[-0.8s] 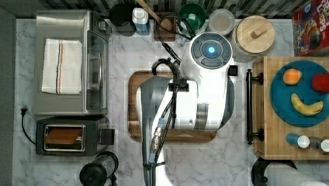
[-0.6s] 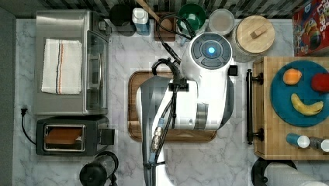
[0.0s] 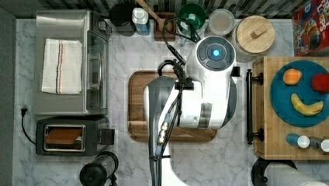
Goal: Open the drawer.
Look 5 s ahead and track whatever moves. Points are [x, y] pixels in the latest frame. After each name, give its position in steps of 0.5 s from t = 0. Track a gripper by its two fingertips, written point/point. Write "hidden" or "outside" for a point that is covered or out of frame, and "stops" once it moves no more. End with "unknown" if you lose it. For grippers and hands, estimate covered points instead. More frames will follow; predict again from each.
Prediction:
gripper: [203, 92]/[184, 74] [212, 94]/[188, 84] [226, 89]/[201, 87] [247, 88]/[222, 88] [264, 82]/[238, 83] [267, 82]/[242, 84] [258, 89]/[236, 91] [255, 96]/[233, 97] [255, 100]/[233, 100] stops

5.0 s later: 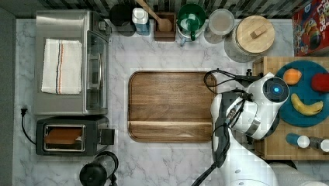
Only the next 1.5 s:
wooden drawer with black handle: [280, 107] [266, 107] [251, 107] [240, 107]
gripper: [254, 101]/[233, 99] [249, 100]/[228, 99] [223, 96]/[202, 96] [203, 97]/[182, 97]

